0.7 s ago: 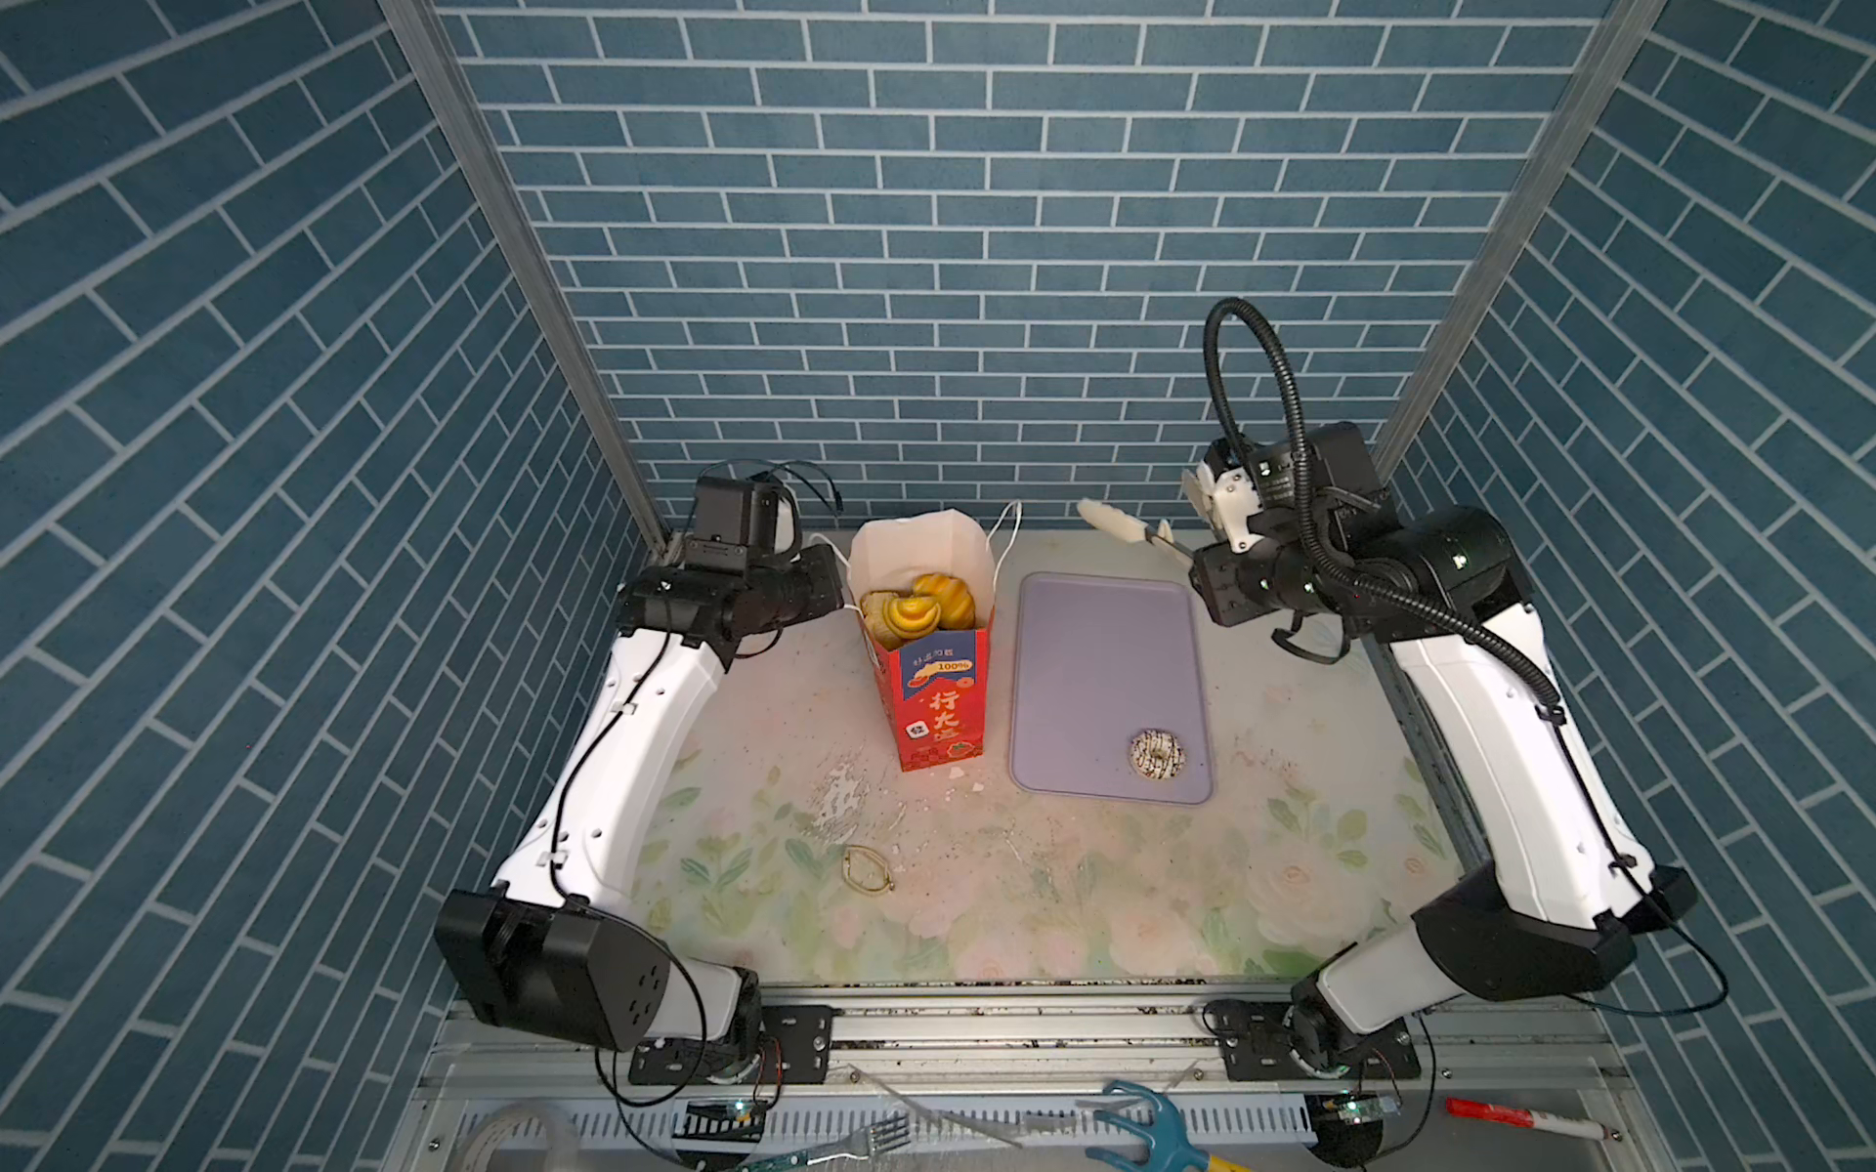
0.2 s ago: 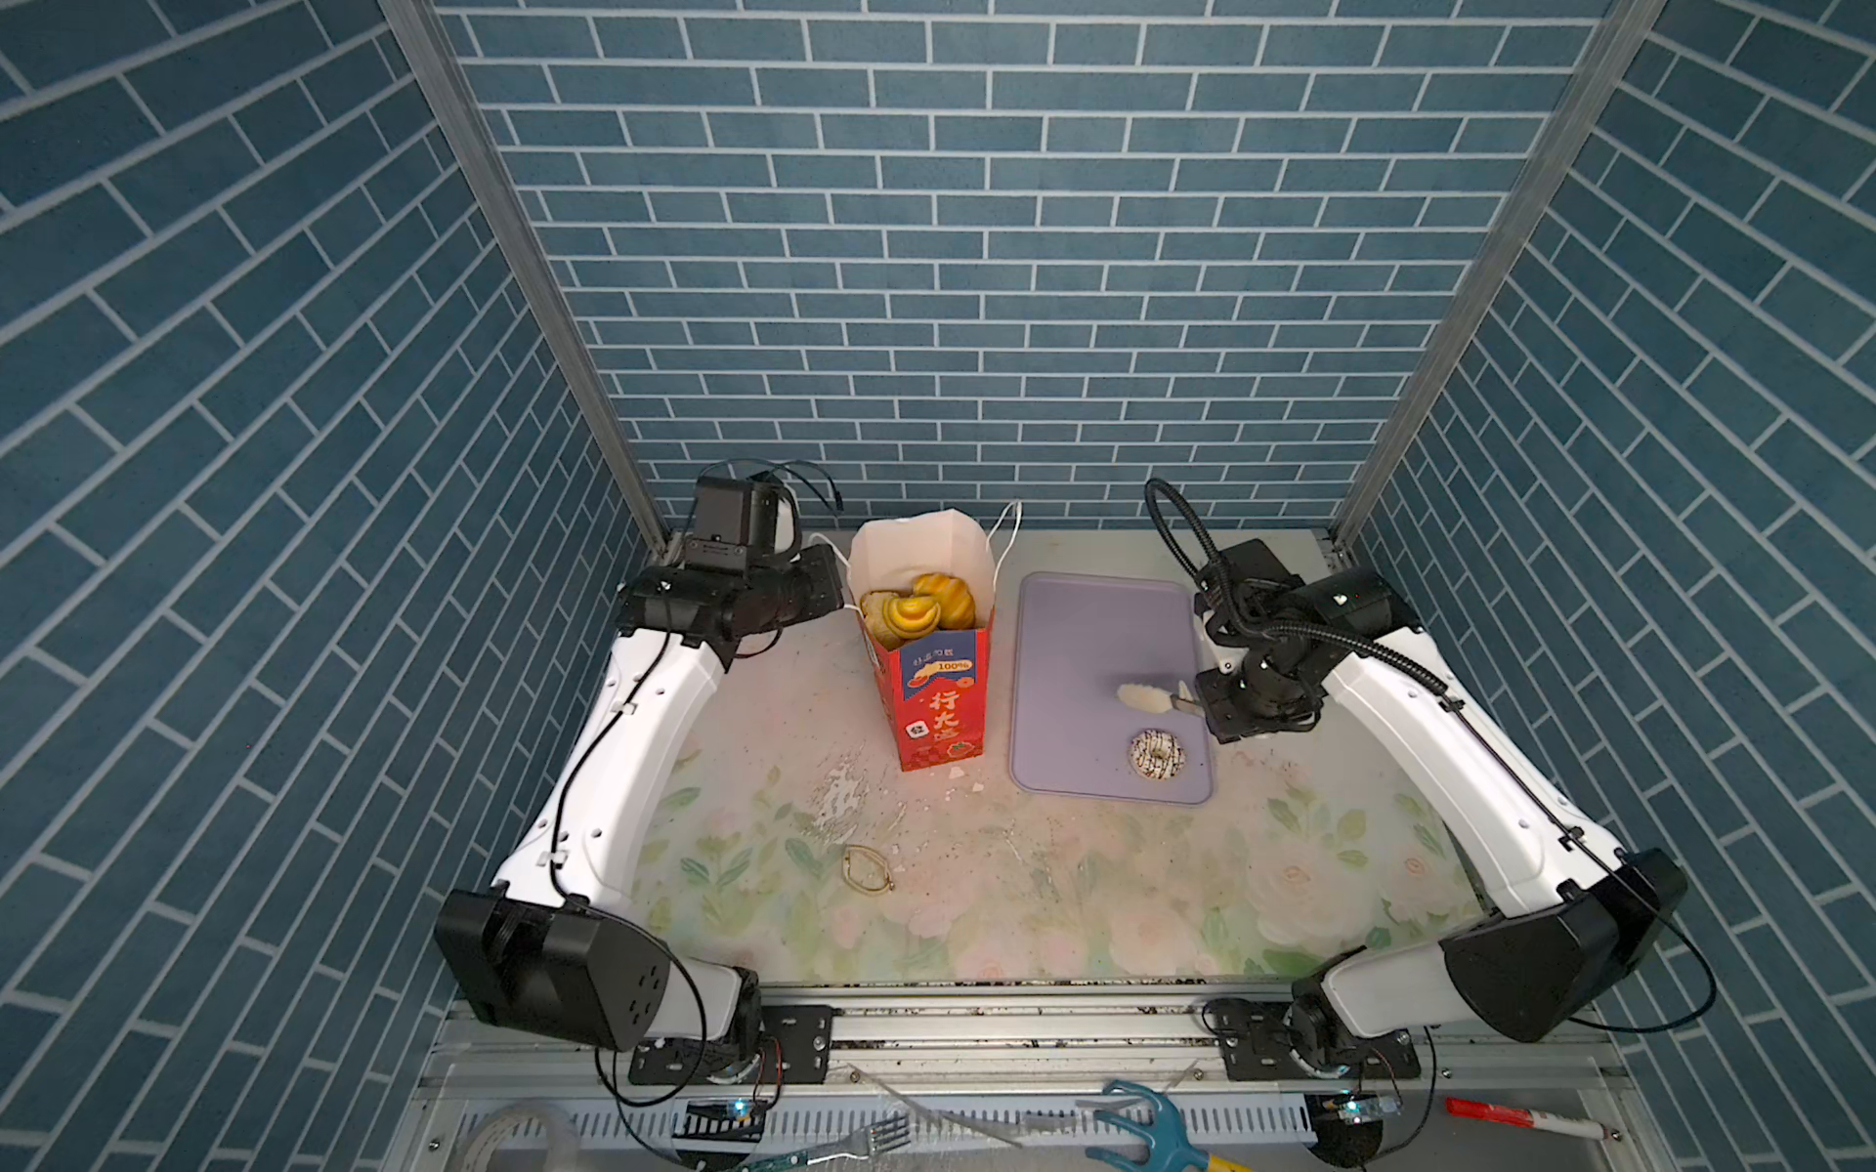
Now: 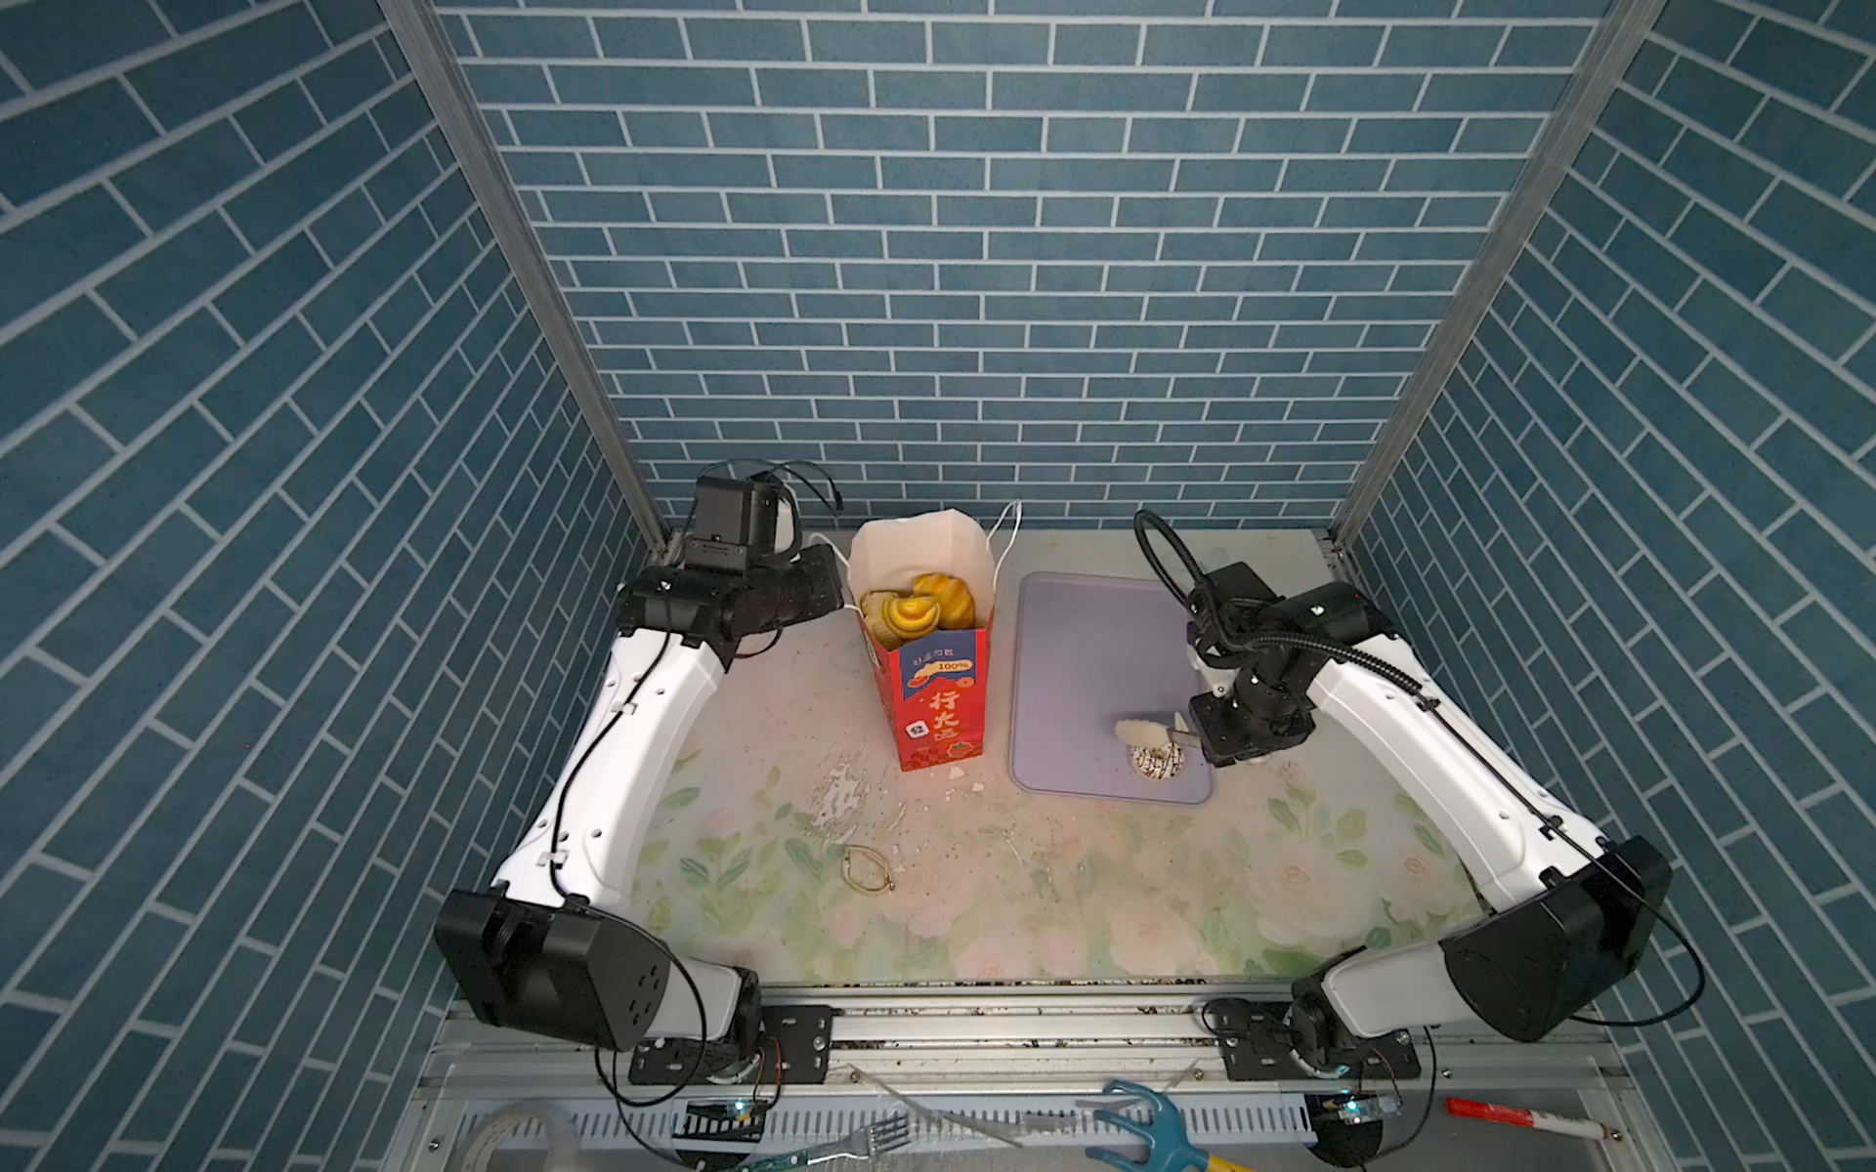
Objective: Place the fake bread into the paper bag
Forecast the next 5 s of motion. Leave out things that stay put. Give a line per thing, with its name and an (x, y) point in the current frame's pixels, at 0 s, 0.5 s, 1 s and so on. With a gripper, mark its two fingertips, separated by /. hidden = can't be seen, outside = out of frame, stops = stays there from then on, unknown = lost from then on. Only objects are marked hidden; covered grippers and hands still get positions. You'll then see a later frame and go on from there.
sprinkled fake donut: (1158, 753) (1156, 696) (1153, 640) (1107, 595) (1012, 564) (930, 550) (917, 574) stops
cream-tipped tongs: (1167, 735) (1170, 689) (1174, 643) (1133, 605) (1041, 577) (962, 564) (978, 526) (1157, 543) (1239, 608) (1238, 673) (1237, 694)
robot's left gripper: (836, 580)/(837, 580) (836, 580)/(837, 580) (836, 580)/(837, 580) (836, 580)/(837, 580) (836, 580)/(837, 580) (836, 580)/(837, 580) (820, 575)/(843, 568) (669, 559)/(727, 533) (678, 674)/(729, 644) (684, 681)/(734, 652) (690, 687)/(743, 663)
robot's right gripper: (1210, 756)/(1248, 745) (1196, 775)/(1225, 767) (1200, 766)/(1222, 760) (1199, 584)/(1223, 577) (1052, 570)/(1069, 553) (1011, 607)/(1032, 585) (1017, 571)/(1045, 544) (1203, 554)/(1240, 540) (1279, 693)/(1312, 695) (1263, 733)/(1301, 737) (1263, 731)/(1336, 738)

